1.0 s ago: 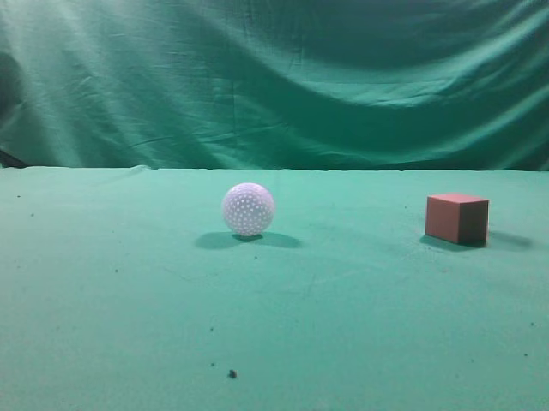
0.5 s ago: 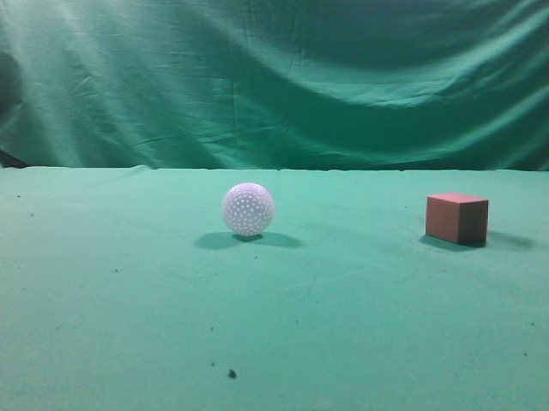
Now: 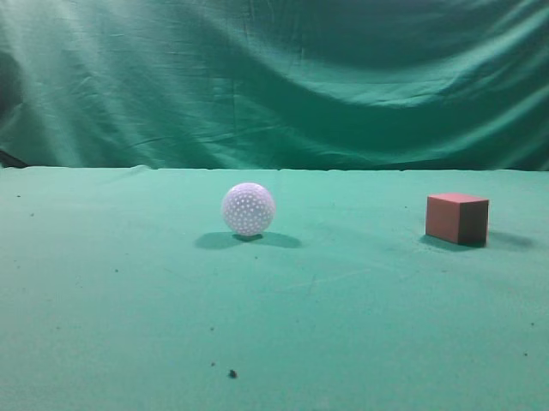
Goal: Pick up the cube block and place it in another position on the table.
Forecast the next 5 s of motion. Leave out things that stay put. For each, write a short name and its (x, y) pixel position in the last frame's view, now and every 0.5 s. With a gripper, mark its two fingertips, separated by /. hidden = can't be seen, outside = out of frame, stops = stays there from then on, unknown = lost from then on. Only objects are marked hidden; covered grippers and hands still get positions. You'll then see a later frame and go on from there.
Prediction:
red cube block: (457, 218) (457, 218) (457, 218) (457, 218) (444, 192) (419, 156) (413, 171) (412, 182) (412, 187) stops
black robot gripper: outside outside outside (478, 131)/(531, 137) (429, 165)/(495, 167) (409, 156)/(441, 157) (401, 166)/(433, 167) outside outside outside outside

